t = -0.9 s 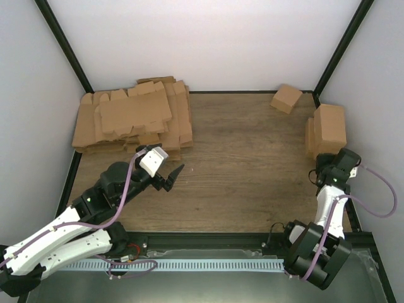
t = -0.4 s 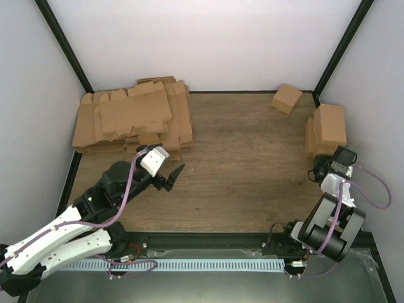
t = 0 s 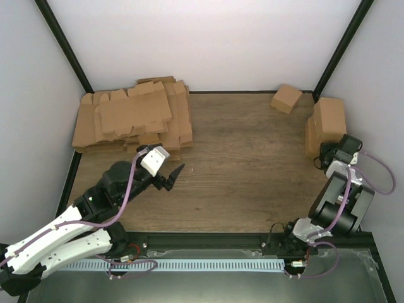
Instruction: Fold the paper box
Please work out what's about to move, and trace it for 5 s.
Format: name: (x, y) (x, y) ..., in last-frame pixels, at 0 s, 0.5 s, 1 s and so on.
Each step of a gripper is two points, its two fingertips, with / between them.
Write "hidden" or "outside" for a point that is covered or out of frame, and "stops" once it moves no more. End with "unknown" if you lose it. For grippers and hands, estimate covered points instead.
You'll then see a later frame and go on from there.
robot's left gripper: (163, 145)/(185, 165) (162, 145)/(184, 165) (163, 145)/(185, 166) (164, 146)/(186, 167) (166, 146)/(187, 167) (166, 146)/(188, 167) (170, 148)/(190, 168) (156, 144)/(182, 154) (124, 150)/(149, 148) (111, 144)/(135, 140) (114, 140)/(137, 137)
robot's right gripper: (325, 149)/(325, 149) (319, 148)/(319, 148) (289, 147)/(289, 147) (286, 147)/(286, 147) (294, 148)/(294, 148) (307, 149)/(307, 149) (283, 136)/(284, 136) (255, 143)/(275, 143) (259, 139)/(279, 138) (258, 144)/(276, 141) (259, 142)/(281, 139)

